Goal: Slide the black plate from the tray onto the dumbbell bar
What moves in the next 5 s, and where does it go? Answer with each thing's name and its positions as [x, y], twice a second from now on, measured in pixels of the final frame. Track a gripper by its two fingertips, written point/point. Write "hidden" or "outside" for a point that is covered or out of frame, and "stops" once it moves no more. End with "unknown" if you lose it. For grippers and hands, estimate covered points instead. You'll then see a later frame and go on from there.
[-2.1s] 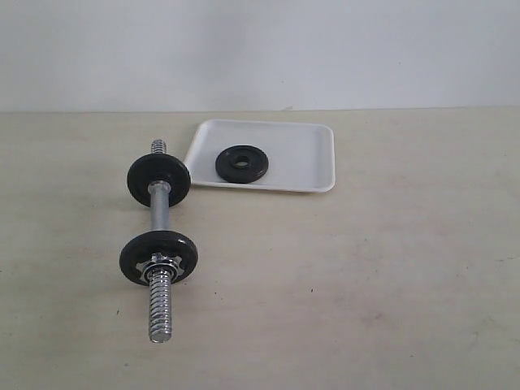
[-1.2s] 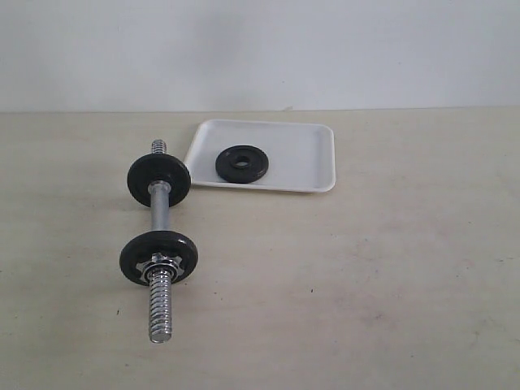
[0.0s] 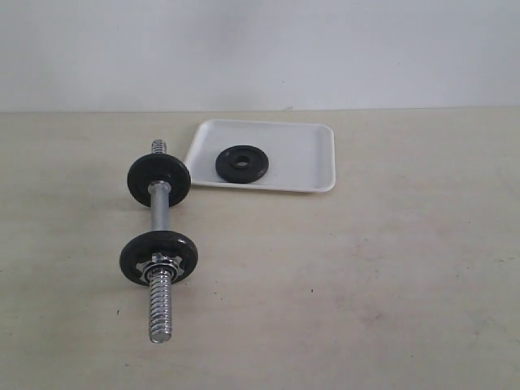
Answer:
robot's left gripper: outside outside outside [0, 12]/[3, 12] [62, 63]/[64, 63] [39, 142]/[42, 143] outside [99, 155]/[102, 155] [157, 185]/[175, 192] [118, 187]/[172, 191] [134, 212]/[185, 213]
robot's right gripper: outside outside outside outside [479, 60]/[479, 60] [457, 71]/[457, 71] [459, 72]/[459, 72] [452, 83]/[452, 83] [432, 102]/[451, 95] [427, 101]/[457, 92] [427, 101]/[457, 92]

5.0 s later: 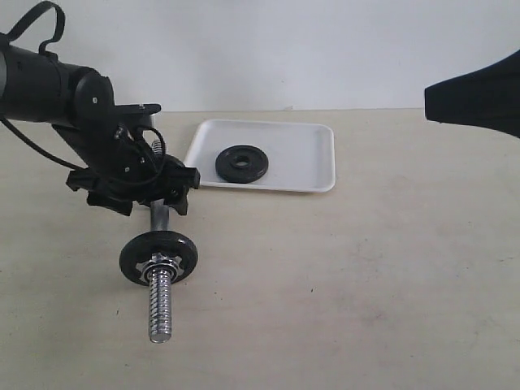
dumbbell with chrome bar: [159, 231] [159, 231] [157, 231] [152, 232] [149, 233] [152, 232] [149, 230] [148, 228] [143, 234] [127, 235] [109, 233]
robot's left gripper: [134, 212]/[185, 213] [145, 206]/[194, 204] [133, 210]/[181, 206] [130, 222]/[177, 216] [140, 220]/[186, 213] [147, 220]/[179, 215] [157, 213]/[178, 209] [169, 211]/[184, 210] [187, 214]/[200, 216] [152, 224]/[164, 227] [139, 200]/[150, 205]
robot's right gripper: [427, 101]/[457, 92] [427, 101]/[457, 92] [427, 101]/[457, 92] [429, 97]/[460, 89] [430, 95]/[461, 87] [430, 95]/[461, 87] [430, 95]/[461, 88] [430, 96]/[461, 88] [436, 106]/[468, 95] [440, 112]/[472, 99] [440, 111]/[473, 98]

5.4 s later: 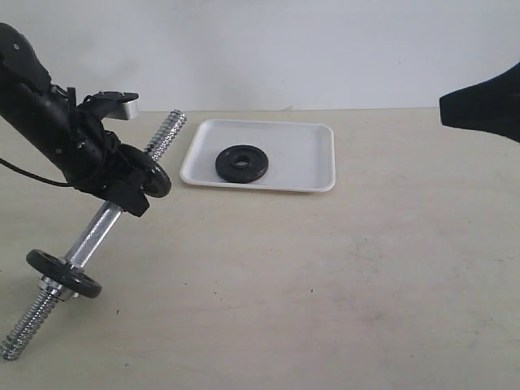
dumbbell with chrome bar: [94, 232] [86, 205] [80, 228] [89, 222] [94, 217] stops
robot's left gripper: [134, 208]/[145, 212] [123, 180]/[132, 187] [121, 205]/[131, 211] [134, 193]/[144, 199] stops
robot's right gripper: [442, 110]/[476, 98] [377, 112]/[409, 97] [309, 95]/[338, 82] [283, 109]/[307, 94] [264, 123]/[286, 106] [244, 134]/[267, 120] [221, 148]/[277, 136] [208, 144]/[265, 135] [218, 176]/[273, 167] [209, 167]/[264, 161] [202, 176]/[256, 161]

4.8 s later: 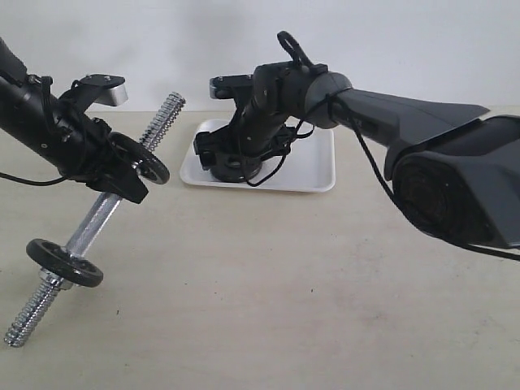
black weight plate: [236, 164] [233, 163] [234, 163] [236, 164] [252, 167] [265, 172] [262, 179] [258, 186] stops
white rectangular tray: [262, 156] [262, 156] [262, 156] [262, 156] [269, 158] [275, 164] [276, 174] [278, 184] stops
robot's right gripper: [204, 168]/[259, 159] [210, 177]/[264, 160] [207, 173]/[261, 157] [214, 176]/[261, 163] [239, 183]/[286, 165] [249, 193]/[293, 168] [237, 209]/[281, 185] [239, 210]/[282, 185] [239, 214]/[282, 188] [241, 213]/[287, 185] [241, 215]/[290, 183]

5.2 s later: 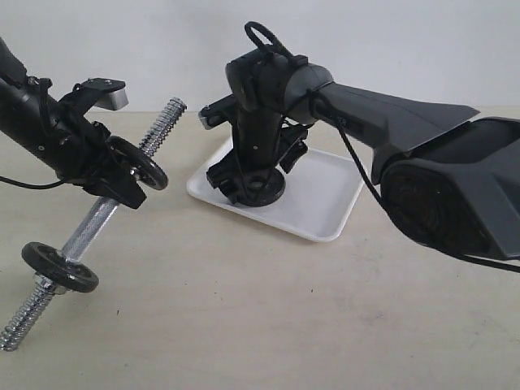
dumbbell with chrome bar: [92, 222] [92, 222] [92, 222] [92, 222] [92, 222] [88, 229] [84, 238] [81, 243] [81, 243] [80, 239] [79, 232]
black weight plate: [258, 186] [259, 186] [260, 185] [262, 185] [264, 184] [267, 182] [269, 169] [262, 149] [244, 133] [232, 107] [231, 79]
robot's left gripper: [132, 198]/[142, 203] [132, 198]/[142, 203] [132, 198]/[142, 203] [132, 198]/[142, 203] [132, 198]/[142, 203] [127, 204]/[137, 210] [120, 227]/[129, 234] [120, 226]/[129, 234] [121, 226]/[129, 234] [116, 218]/[124, 226] [117, 216]/[125, 225]
robot's right gripper: [240, 215]/[289, 184] [241, 214]/[291, 191] [239, 214]/[291, 192] [242, 211]/[288, 193] [243, 212]/[288, 193] [244, 196]/[289, 184] [227, 193]/[270, 186] [243, 151]/[285, 150] [214, 126]/[254, 137] [206, 113]/[246, 127] [209, 54]/[248, 55]

